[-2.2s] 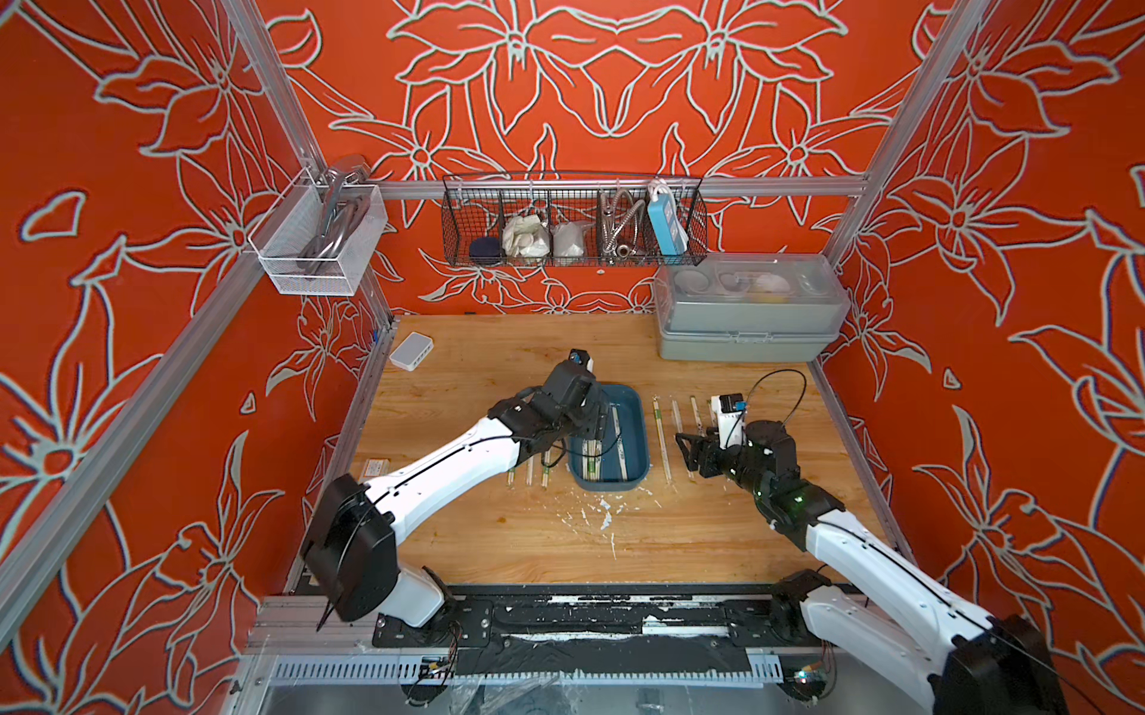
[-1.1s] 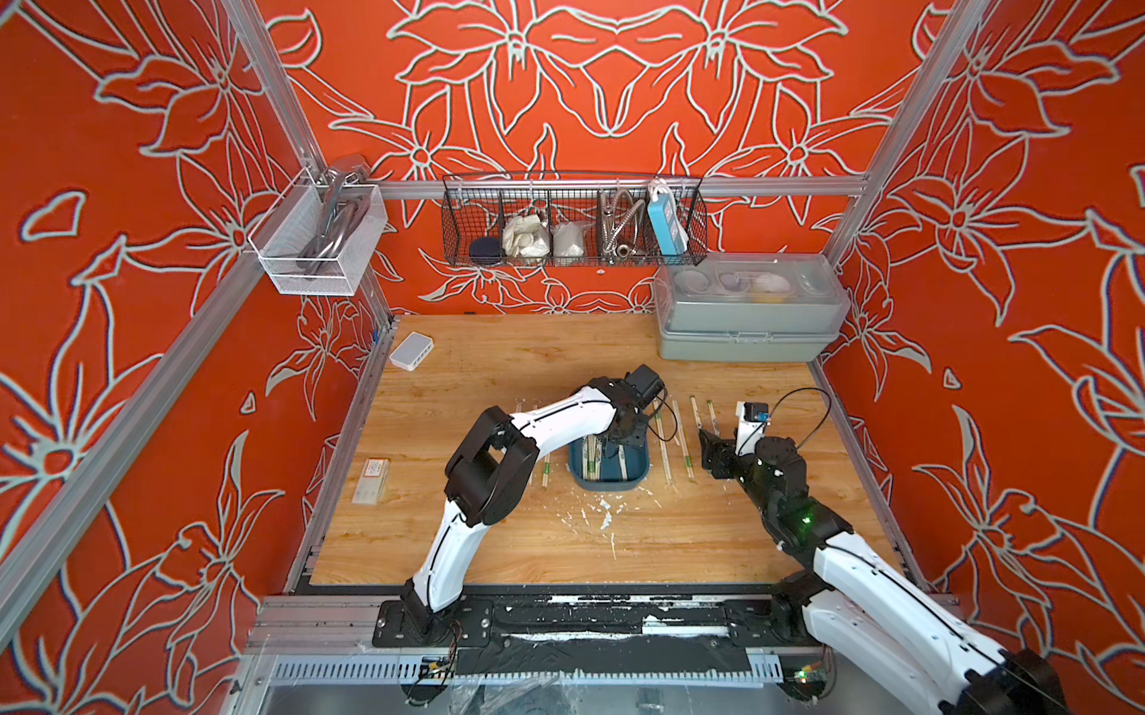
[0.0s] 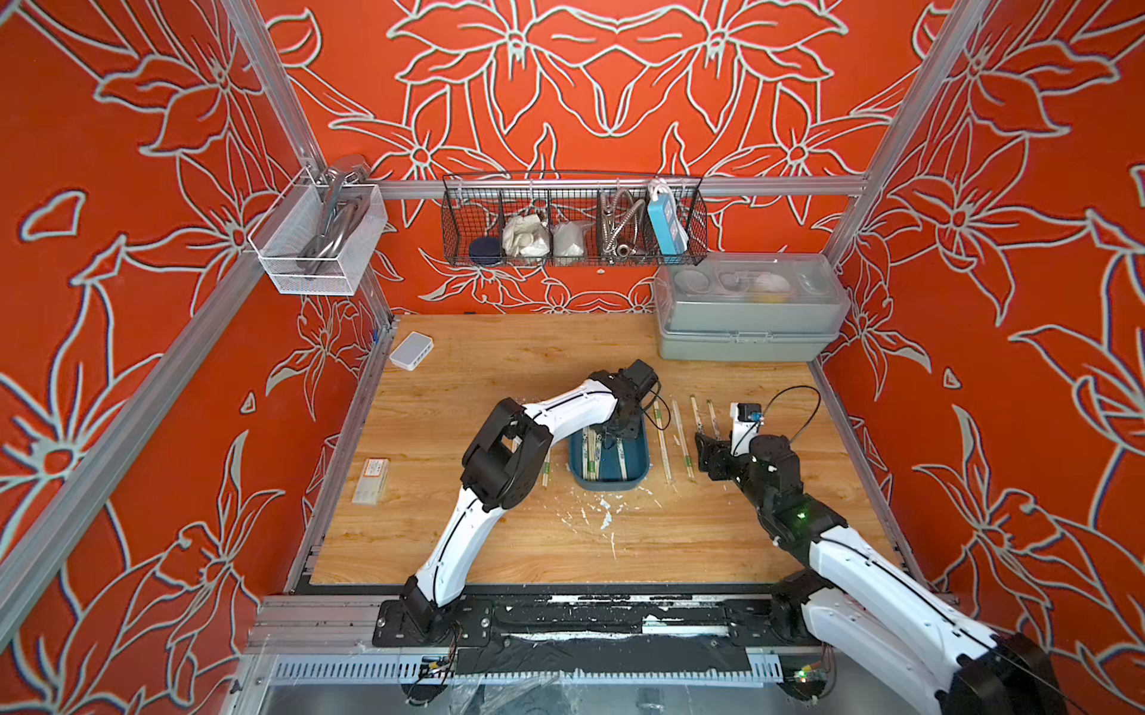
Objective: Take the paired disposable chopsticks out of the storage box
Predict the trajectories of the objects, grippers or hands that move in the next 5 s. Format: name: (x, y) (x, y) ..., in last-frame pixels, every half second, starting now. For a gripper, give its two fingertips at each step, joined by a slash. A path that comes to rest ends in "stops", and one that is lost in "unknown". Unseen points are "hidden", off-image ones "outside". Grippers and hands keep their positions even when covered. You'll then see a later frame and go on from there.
robot's left gripper: (609, 427)/(625, 430) (615, 427)/(621, 428) (613, 428)/(617, 429) (610, 423)/(612, 424) (589, 421)/(591, 421) (532, 428)/(535, 428) (548, 427)/(561, 428) (594, 426)/(608, 427) (596, 429)/(610, 431) stops

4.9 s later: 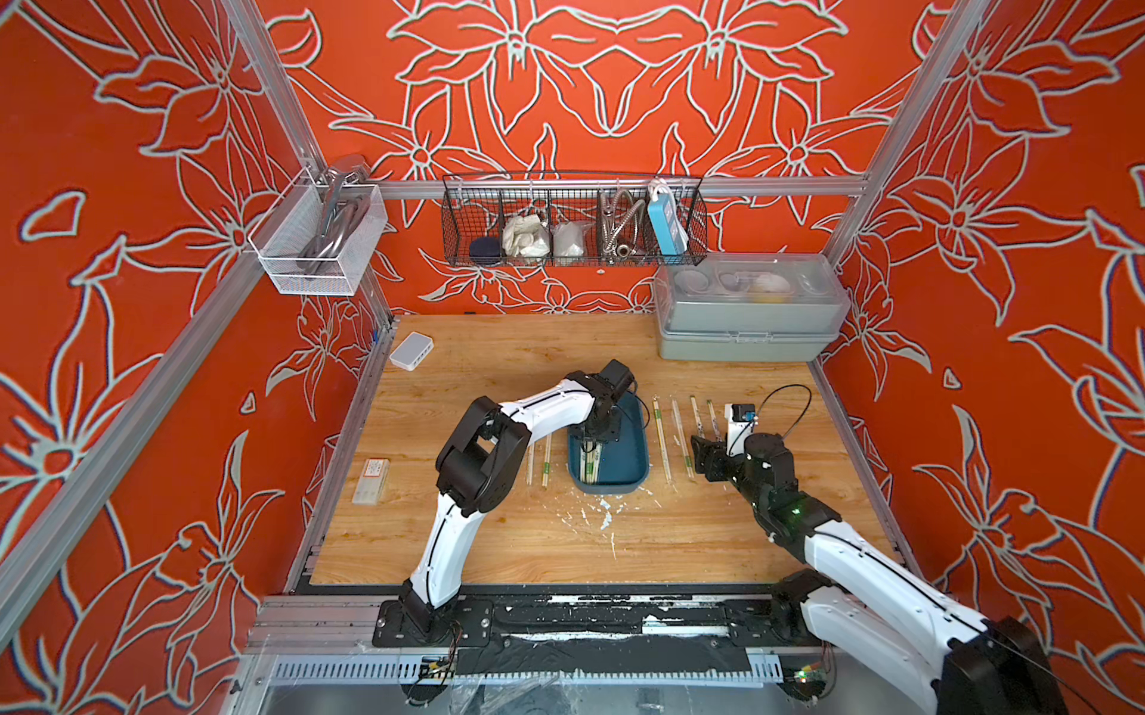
wrapped chopstick pair with green band: (594, 443) (594, 443) (574, 438) (520, 433) (500, 442) stops
robot's left gripper: (597, 435)/(603, 435) (594, 434)/(599, 434) (583, 420)/(587, 421) (509, 419)/(513, 419) (501, 431)/(505, 431) (495, 435)/(502, 435) (494, 436)/(506, 435) (478, 427)/(504, 421) (499, 460)/(536, 466) (506, 459)/(544, 478) (506, 458)/(544, 476)
robot's right gripper: (692, 437)/(725, 436) (692, 437)/(725, 435) (690, 437)/(723, 434) (686, 433)/(718, 429) (684, 434)/(717, 430) (685, 434)/(717, 430) (685, 433)/(717, 430) (676, 439)/(707, 433) (637, 414)/(664, 406) (611, 417)/(633, 411) (600, 426)/(620, 421)

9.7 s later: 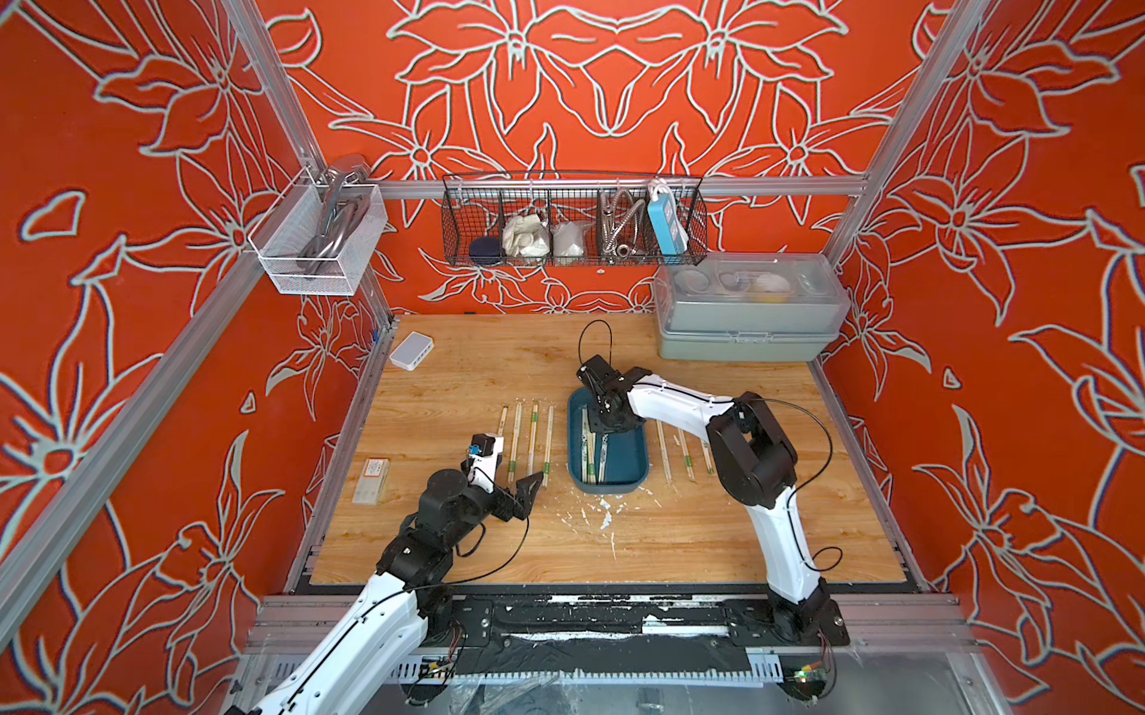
wrapped chopstick pair: (605, 443) (608, 443) (608, 443) (610, 443) (656, 427) (713, 434) (741, 441) stops
robot's right gripper: (602, 427)/(612, 426) (603, 427)/(607, 426) (601, 426)/(605, 425) (601, 416)/(605, 416) (631, 384)/(636, 384) (712, 401)/(716, 400) (732, 409)/(736, 408) (731, 412)/(733, 412) (729, 416)/(732, 416) (728, 416)/(735, 415) (726, 398)/(746, 397)

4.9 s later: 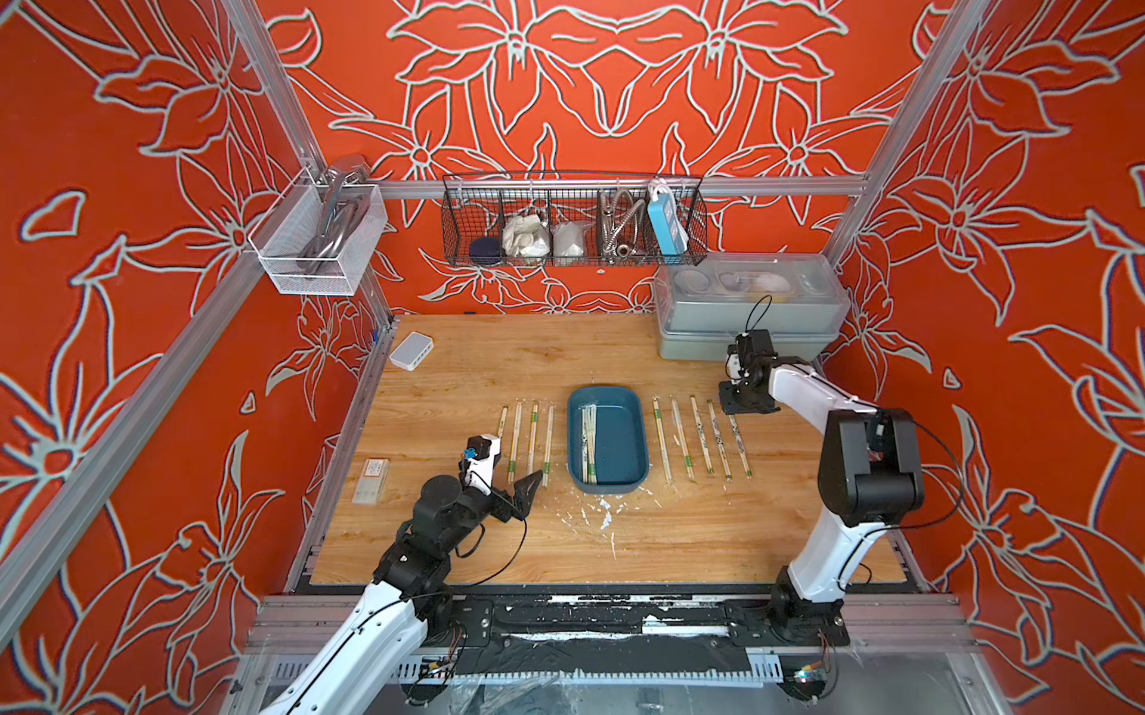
robot's left gripper: (502, 456)/(541, 474) (539, 422)/(571, 429) (590, 423)/(612, 427) (601, 429)/(618, 433) (592, 425)/(609, 428) (598, 425)/(604, 426) (603, 423)/(606, 423) (605, 420)/(607, 421) (602, 419)/(615, 422) (598, 423)/(611, 427) (607, 421)/(609, 422)
robot's right gripper: (726, 406)/(743, 405) (693, 412)/(720, 410) (691, 446)/(718, 443) stops

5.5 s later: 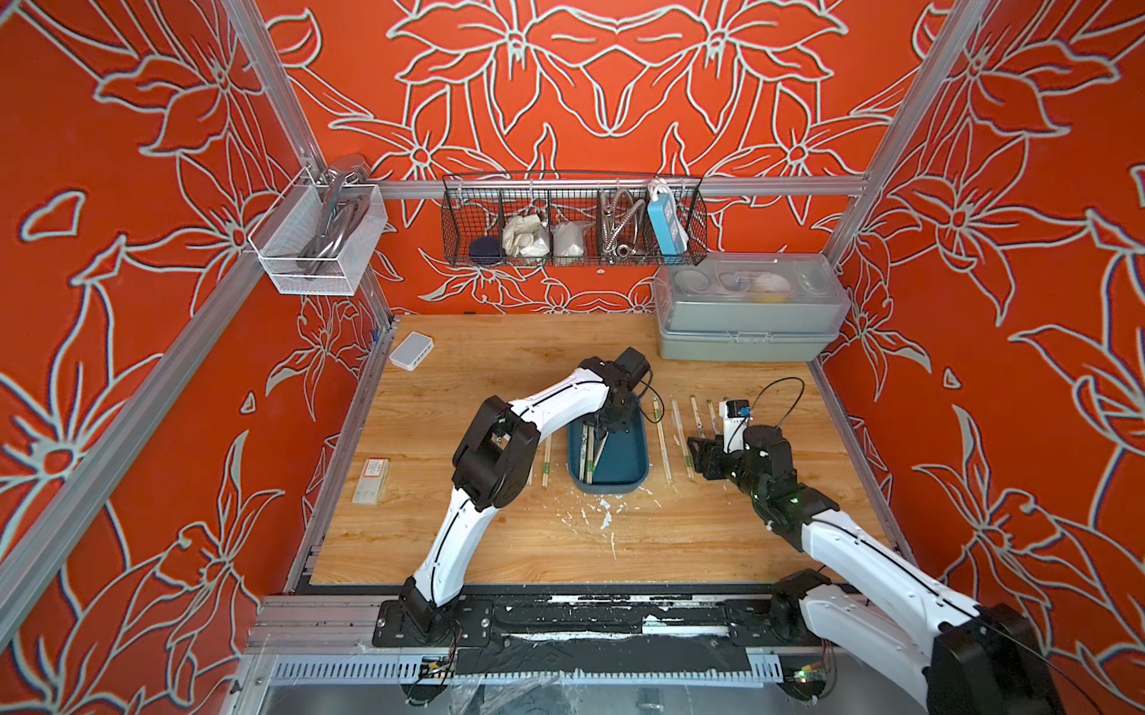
wrapped chopstick pair with green band: (599, 445) (599, 444) (571, 443) (518, 442) (496, 445) (478, 446) stops
robot's left gripper: (609, 424)/(611, 424) (612, 414)/(614, 414) (587, 403)/(589, 404) (515, 405)/(517, 405) (483, 409)/(485, 409) (481, 420)/(483, 420) (477, 417)/(485, 417) (469, 412)/(491, 410) (504, 439)/(539, 442) (527, 464)/(562, 487) (527, 461)/(562, 485)
robot's right gripper: (689, 440)/(716, 438) (689, 439)/(716, 438) (687, 436)/(717, 434) (677, 438)/(706, 434) (672, 440)/(700, 435) (671, 440)/(699, 434) (670, 440)/(699, 434) (667, 440)/(694, 434) (624, 420)/(648, 413) (595, 420)/(618, 415) (589, 429)/(609, 425)

